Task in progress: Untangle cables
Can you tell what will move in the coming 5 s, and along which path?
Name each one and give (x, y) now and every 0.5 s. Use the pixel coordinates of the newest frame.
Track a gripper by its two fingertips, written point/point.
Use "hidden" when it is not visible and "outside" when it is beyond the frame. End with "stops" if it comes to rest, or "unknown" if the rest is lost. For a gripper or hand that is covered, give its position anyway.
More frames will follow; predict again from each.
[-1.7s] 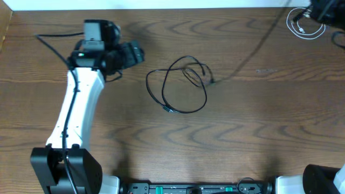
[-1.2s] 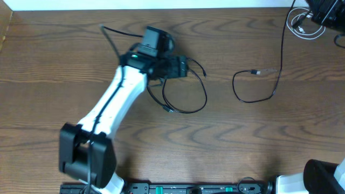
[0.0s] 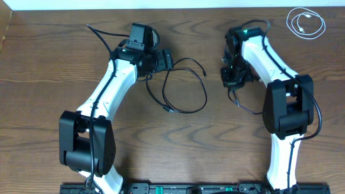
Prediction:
thin black USB cable: (256, 88) (256, 89) (256, 90) (257, 91) (257, 89) (257, 84) (266, 95) (274, 101) (274, 101) (277, 90) (293, 75)
robot's right gripper: (231, 91)/(231, 91) (229, 97)/(235, 96) (220, 101)/(225, 100) (223, 100)/(224, 100) (231, 89)/(231, 89) (290, 27)/(290, 27) (284, 74)/(284, 74) (266, 90)/(267, 90) (264, 90)/(273, 91) (270, 93)/(270, 93) (333, 30)/(333, 30)

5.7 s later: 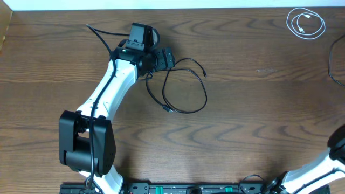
thin black USB cable: (339, 61) (336, 69) stops
looped black USB cable: (178, 86) (178, 86) (178, 86) (178, 86) (178, 86) (178, 86) (177, 86) (175, 84) (178, 78) (182, 76) (188, 77)
robot's left gripper: (151, 66)/(173, 60) (151, 66)/(173, 60) (151, 67)/(173, 60) (114, 56)/(137, 46) (112, 62)/(135, 51) stops
robot's right gripper: outside (343, 37)/outside (243, 40)/(266, 47) (186, 54)/(204, 40) (176, 71)/(183, 49) (178, 75)/(182, 53) (170, 75)/(173, 55) (170, 67)/(170, 67) (217, 52)/(217, 52) (188, 74)/(204, 67) (200, 75)/(214, 66)

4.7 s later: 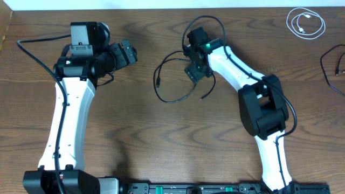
looped black USB cable: (182, 76) (192, 78) (198, 79) (206, 80) (210, 79) (208, 81) (237, 70) (320, 44) (340, 58) (339, 74) (339, 74)
robot's right gripper: (192, 77)/(207, 67) (206, 80)/(219, 74) (215, 85)/(228, 80) (225, 81)/(241, 80) (228, 83)/(239, 84) (230, 85)/(230, 85) (250, 48)/(250, 48) outside outside outside (270, 73)/(299, 75)

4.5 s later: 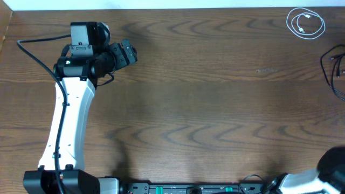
robot's left gripper: (112, 62)/(135, 51) (112, 62)/(135, 51) (112, 62)/(135, 52) (112, 62)/(135, 52) (112, 62)/(135, 51) (112, 62)/(135, 51) (112, 62)/(135, 52) (108, 61)/(133, 52) (103, 83)/(133, 90) (106, 104)/(135, 110) (104, 107)/(133, 111)
robot's right gripper: outside (270, 73)/(299, 75) (265, 92)/(295, 90) (259, 88)/(293, 72) (242, 115)/(271, 101) (244, 115)/(273, 103) stops

